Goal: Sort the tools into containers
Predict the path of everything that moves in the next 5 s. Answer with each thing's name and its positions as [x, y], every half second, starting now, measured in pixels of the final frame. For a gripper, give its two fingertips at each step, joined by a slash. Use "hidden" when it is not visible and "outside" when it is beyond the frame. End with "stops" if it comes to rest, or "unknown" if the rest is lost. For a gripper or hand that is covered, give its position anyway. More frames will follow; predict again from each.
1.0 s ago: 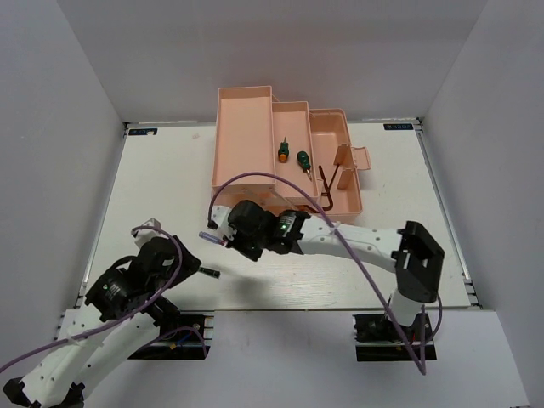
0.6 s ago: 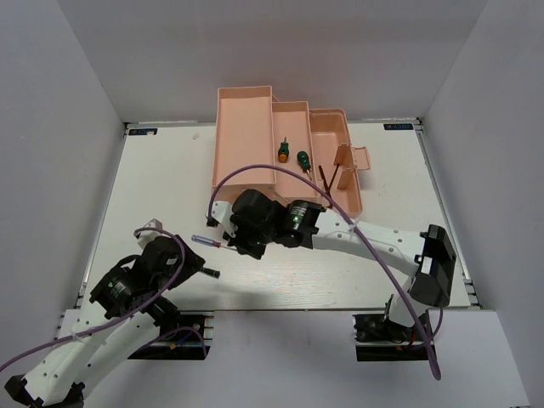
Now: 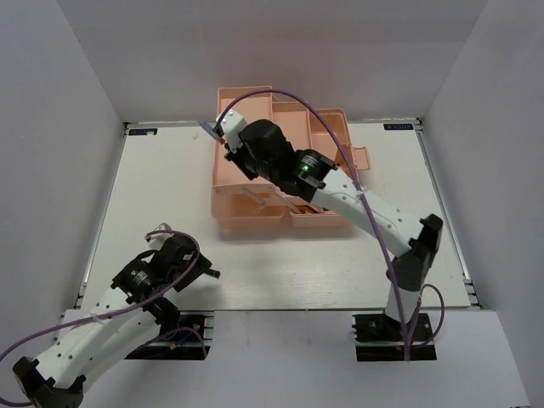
blue-handled screwdriver: [218, 139] [248, 141] [268, 140] stops
thin black-green screwdriver: [203, 270] [203, 270] [203, 270] [203, 269] hidden hidden [257, 145] stops
robot's left gripper: [193, 275]/[209, 263] [197, 273]/[215, 259] [200, 274]/[216, 261] [204, 275]/[210, 270] [203, 225]/[205, 223] [252, 131]/[255, 130] [240, 135]/[264, 133] [173, 196]/[189, 191] [177, 259]/[195, 247] [197, 267]/[213, 256] [213, 263]/[225, 254]
robot's right gripper: [241, 156]/[241, 156] [252, 157]/[262, 148] [291, 144]/[306, 134] [316, 175]/[331, 168] [337, 183]/[337, 183] [319, 226]/[327, 214] [313, 246]/[313, 224] [273, 246]/[269, 227] [244, 237]/[241, 218] [236, 223]/[236, 223] [235, 224]/[232, 202]

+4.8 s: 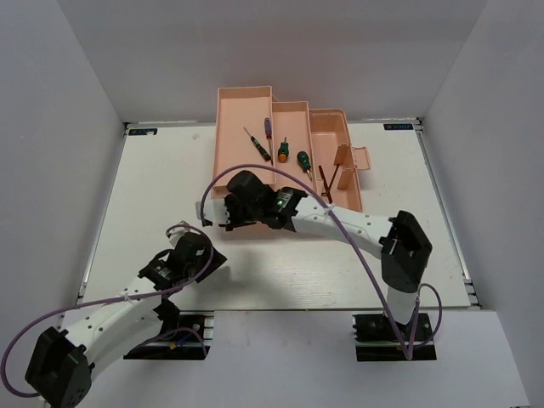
blue-handled screwdriver: [269, 140] [269, 140] [267, 141] [283, 135] [295, 134] [302, 135] [307, 135] [310, 134] [312, 134] [327, 133] [341, 139]
thin black-green screwdriver: [258, 145] [258, 145] [258, 147] [276, 141] [288, 139] [294, 140] [301, 140] [305, 140] hidden [321, 139] [335, 144]
pink cantilever toolbox: [285, 161] [285, 161] [285, 162] [285, 161] [287, 161] [290, 161] [293, 160] [294, 160] [296, 159] [305, 154] [321, 157]
stubby green screwdriver: [304, 164] [304, 164] [306, 163] [315, 162] [321, 161] [328, 162] [331, 161] [334, 161] hidden hidden hidden
robot's left gripper: [212, 267]/[224, 258] [209, 264]/[221, 255] [212, 264]/[220, 258] [224, 252]/[234, 247] [218, 233]/[232, 225] [233, 211]/[240, 201] [235, 199]/[241, 190] [236, 196]/[242, 186] [237, 191]/[244, 182] [240, 163]/[249, 155] [280, 131]/[288, 126]
robot's right gripper: [233, 215]/[232, 209] [235, 231]/[232, 209] [238, 223]/[238, 223] [241, 218]/[241, 218] [249, 217]/[249, 217] [253, 225]/[253, 220] [255, 236]/[256, 212] [263, 226]/[272, 202] [283, 138]/[283, 138] [389, 165]/[389, 165] [365, 189]/[365, 189]

